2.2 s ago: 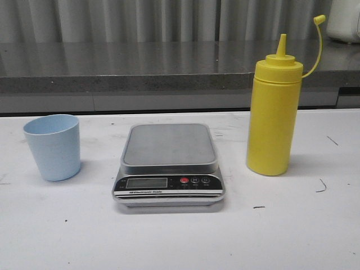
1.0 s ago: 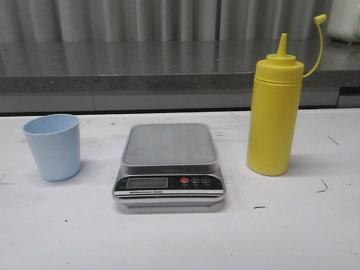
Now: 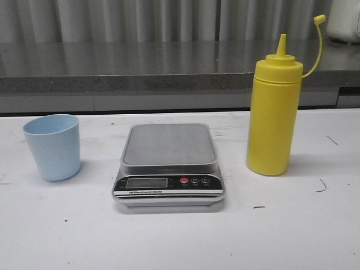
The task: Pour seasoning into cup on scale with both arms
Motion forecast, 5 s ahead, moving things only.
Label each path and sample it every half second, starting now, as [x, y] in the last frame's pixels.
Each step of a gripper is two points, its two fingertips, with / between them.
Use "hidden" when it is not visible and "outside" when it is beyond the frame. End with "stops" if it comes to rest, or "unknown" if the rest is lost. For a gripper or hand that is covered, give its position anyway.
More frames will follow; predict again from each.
light blue cup: [54, 147] [54, 147] [54, 147] [54, 147] [54, 147] [54, 147] [54, 146] [62, 134] [94, 103] [123, 104] [153, 105]
robot's left gripper: outside outside outside outside outside [7, 136]/[39, 137] [26, 170]/[47, 170] [49, 167]/[50, 167] [88, 115]/[89, 115] [140, 96]/[142, 97] [145, 123]/[146, 123]

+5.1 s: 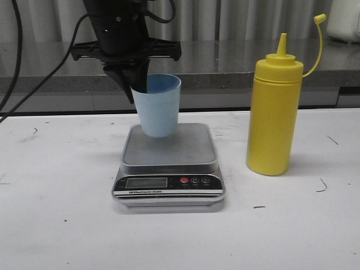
light blue cup: [157, 105] [157, 110] stops
robot's left gripper: [145, 123]/[147, 123] [146, 126]/[152, 127] [139, 122]/[163, 123] [107, 7]/[137, 8] outside/[17, 3] outside outside stops
robot's right gripper: outside outside outside outside outside outside outside outside outside outside [354, 164]/outside

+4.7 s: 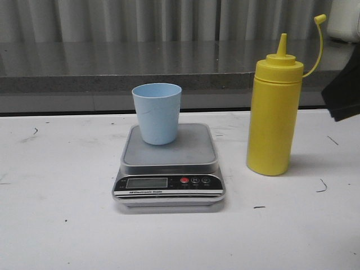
yellow squeeze bottle: [274, 112] [274, 112] [274, 112] [275, 112] [276, 112] [277, 110] [269, 77] [254, 59] [240, 50] [230, 42] [231, 34]
robot's right gripper: outside [340, 169]/outside [302, 167]/[339, 163] [289, 174]/[324, 170] [277, 175]/[309, 171] [279, 175]/[308, 171] [287, 152]/[311, 134] [288, 112]/[299, 87] [276, 106]/[270, 77] [272, 91]/[261, 64] [270, 94]/[268, 65]

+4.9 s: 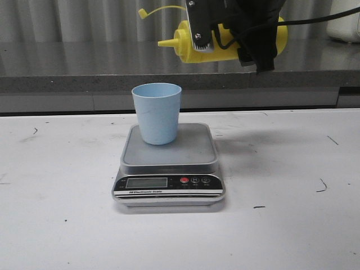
yellow squeeze bottle: [229, 39] [236, 20] [271, 49] [289, 66] [287, 92] [283, 105] stops
robot's right gripper: [270, 93]/[263, 64] [269, 91]/[281, 63] [289, 116]/[312, 98] [303, 124]/[331, 114] [296, 159]/[323, 153] [282, 166]/[308, 160] [298, 162]/[331, 155] outside outside outside outside

